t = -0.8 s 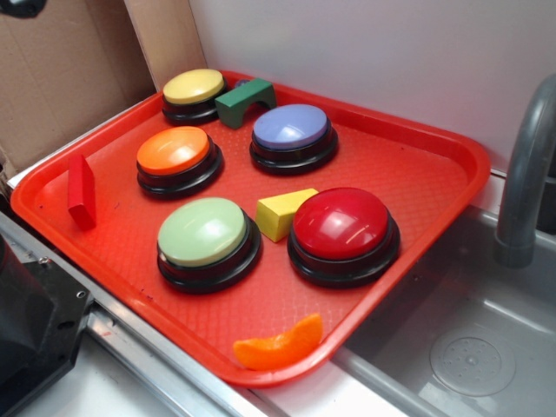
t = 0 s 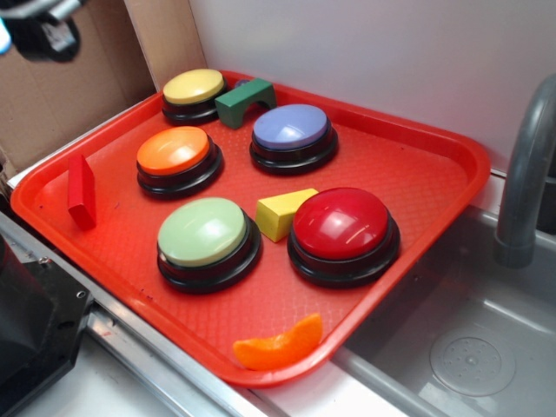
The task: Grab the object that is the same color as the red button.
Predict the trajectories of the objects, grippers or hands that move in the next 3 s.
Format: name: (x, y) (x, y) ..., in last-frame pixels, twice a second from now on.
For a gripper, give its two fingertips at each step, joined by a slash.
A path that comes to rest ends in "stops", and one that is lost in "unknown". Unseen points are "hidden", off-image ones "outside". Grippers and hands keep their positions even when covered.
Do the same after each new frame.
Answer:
red rectangular block: (82, 192) (82, 192) (82, 192) (82, 192) (81, 192) (77, 151) (75, 126)
robot's right gripper: (4, 56)/(61, 59) (37, 129)/(98, 122) (51, 171)/(109, 167) (63, 202)/(118, 199) (71, 211)/(107, 204) (70, 181)/(98, 177) (94, 103)/(126, 102)

